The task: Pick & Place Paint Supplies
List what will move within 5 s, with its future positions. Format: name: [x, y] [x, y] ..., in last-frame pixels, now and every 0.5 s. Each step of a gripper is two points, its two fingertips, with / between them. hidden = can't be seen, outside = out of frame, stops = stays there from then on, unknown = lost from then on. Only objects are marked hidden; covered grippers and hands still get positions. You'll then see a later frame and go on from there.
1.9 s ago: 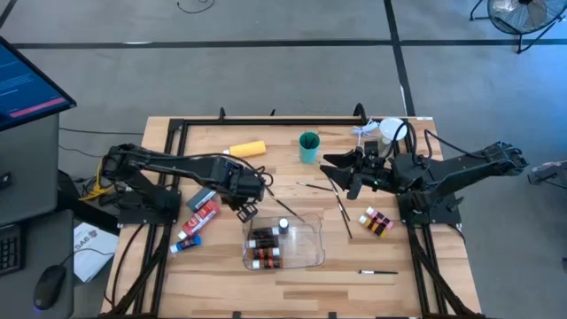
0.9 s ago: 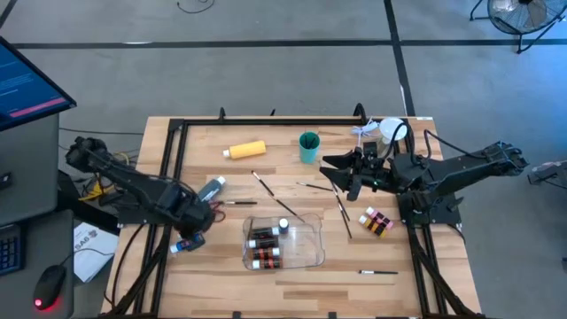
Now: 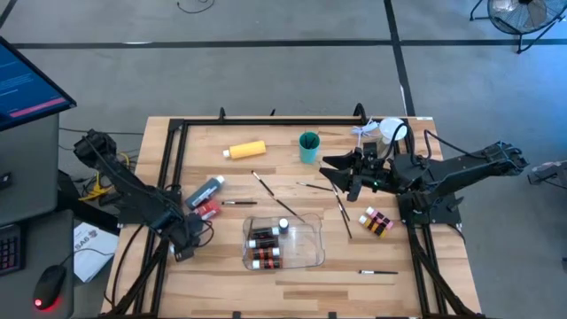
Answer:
blue paint bottle with white cap: [185, 245] [192, 245] [214, 237] [214, 237] [214, 236] [214, 236] [214, 236] [215, 235] [216, 235] [217, 236] [219, 239]
robot's left gripper: [183, 234]/[186, 247] [201, 239]/[202, 243] [225, 232]/[226, 234] [224, 230]/[227, 239] [212, 236]/[215, 246] [204, 230]/[208, 240] [198, 234]/[202, 242] [203, 233]/[206, 241] [204, 238]/[205, 239] [205, 239]/[206, 241] [208, 243]/[208, 244]
robot's right gripper: [320, 169]/[323, 159] [320, 169]/[323, 159] [320, 169]/[323, 159] [319, 169]/[323, 159] [319, 172]/[323, 161] [319, 171]/[323, 161] [319, 172]/[323, 162] [319, 172]/[323, 162] [320, 168]/[323, 159] [320, 167]/[323, 158] [295, 190]/[297, 181]

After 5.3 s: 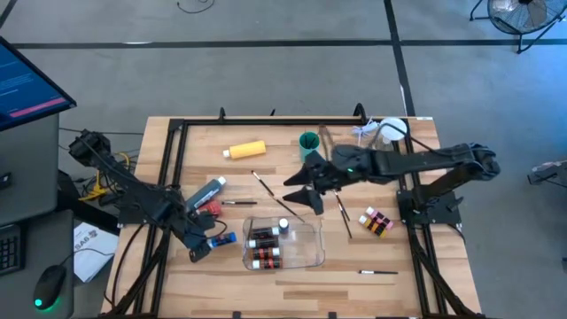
blue paint bottle with white cap: [220, 241] [225, 237] [230, 232] [235, 229] [240, 226] [243, 223] [243, 222] [236, 206] [236, 196] [245, 195] [255, 220]
robot's left gripper: [207, 246]/[208, 247] [210, 243]/[211, 244] [218, 238]/[218, 239] [227, 232]/[227, 233] [229, 233]/[229, 234] [231, 230]/[231, 231] [231, 230]/[231, 232] [234, 211]/[235, 214] [226, 169]/[225, 173] stops
robot's right gripper: [283, 197]/[284, 184] [274, 206]/[276, 190] [257, 225]/[256, 209] [248, 231]/[247, 215] [248, 228]/[247, 212] [250, 228]/[250, 214] [250, 224]/[250, 218] [248, 218]/[249, 212] [242, 186]/[244, 179] [251, 202]/[253, 193] [260, 223]/[262, 214]

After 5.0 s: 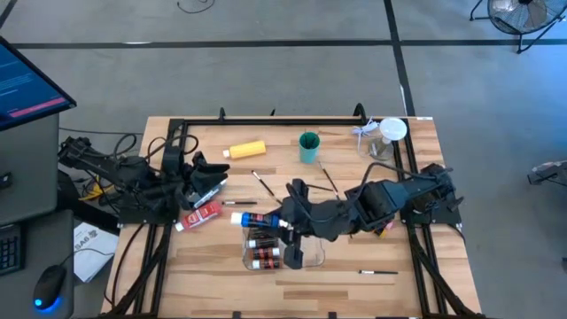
blue paint bottle with white cap: [255, 220] [271, 219] [300, 203] [315, 189] [312, 181] [311, 177] [312, 179] [312, 181] [312, 181] [313, 178] [314, 175]
robot's left gripper: [229, 169]/[227, 172] [237, 173]/[235, 176] [276, 175]/[277, 177] [273, 151]/[272, 156] [293, 172]/[294, 180] [300, 171]/[301, 179] [302, 175]/[303, 180] [300, 181]/[301, 185] [298, 183]/[299, 187] [300, 179]/[301, 185] [302, 174]/[304, 179]
robot's right gripper: [260, 223]/[262, 214] [275, 224]/[276, 215] [311, 205]/[311, 198] [319, 197]/[318, 190] [312, 192]/[312, 186] [311, 186]/[311, 180] [311, 187]/[311, 182] [311, 188]/[311, 182] [311, 188]/[311, 182] [312, 186]/[312, 181] [315, 181]/[315, 175]

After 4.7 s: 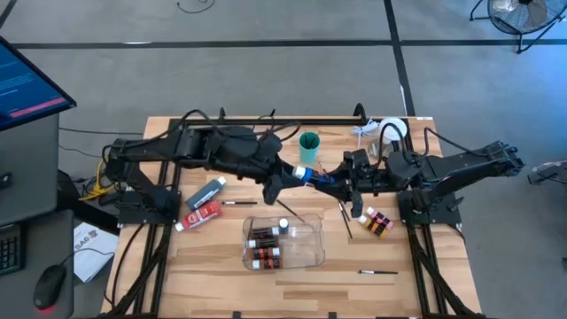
blue paint bottle with white cap: [314, 176] [314, 174] [314, 171] [314, 169] [314, 168] [314, 168] [314, 168] [308, 172] [292, 180] [284, 196] [281, 218]
robot's left gripper: [300, 178]/[303, 183] [304, 173]/[307, 179] [290, 165]/[291, 169] [295, 163]/[296, 167] [302, 163]/[303, 167] [304, 163]/[304, 167] [304, 165]/[304, 167] [300, 163]/[300, 164] [282, 164]/[283, 165] [283, 204]/[284, 206] [275, 238]/[276, 240]
robot's right gripper: [314, 183]/[314, 177] [315, 181]/[315, 175] [315, 181]/[315, 175] [315, 179]/[315, 173] [315, 178]/[315, 173] [315, 179]/[315, 173] [315, 179]/[315, 173] [315, 181]/[315, 172] [317, 191]/[316, 177] [326, 196]/[324, 181] [328, 201]/[325, 185]

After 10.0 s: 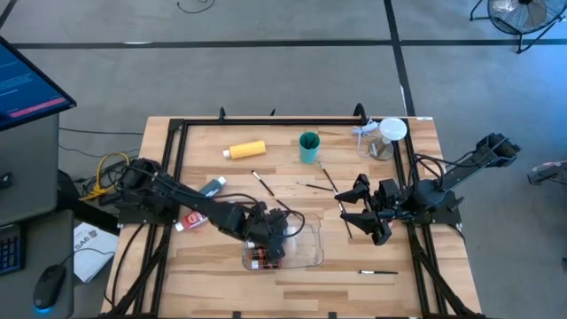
robot's left gripper: [281, 233]/[282, 234] [281, 231]/[282, 233] [281, 231]/[282, 233] [280, 233]/[281, 235] [279, 233]/[281, 236] [279, 232]/[280, 237] [277, 230]/[280, 239] [276, 226]/[279, 236] [285, 207]/[290, 216] [299, 190]/[305, 196] [308, 157]/[314, 161]
robot's right gripper: [340, 215]/[335, 198] [340, 215]/[335, 198] [339, 216]/[334, 199] [339, 217]/[334, 200] [339, 217]/[334, 200] [339, 217]/[334, 200] [338, 217]/[333, 201] [338, 217]/[333, 201] [335, 207]/[330, 193] [336, 201]/[330, 189] [360, 195]/[348, 182]

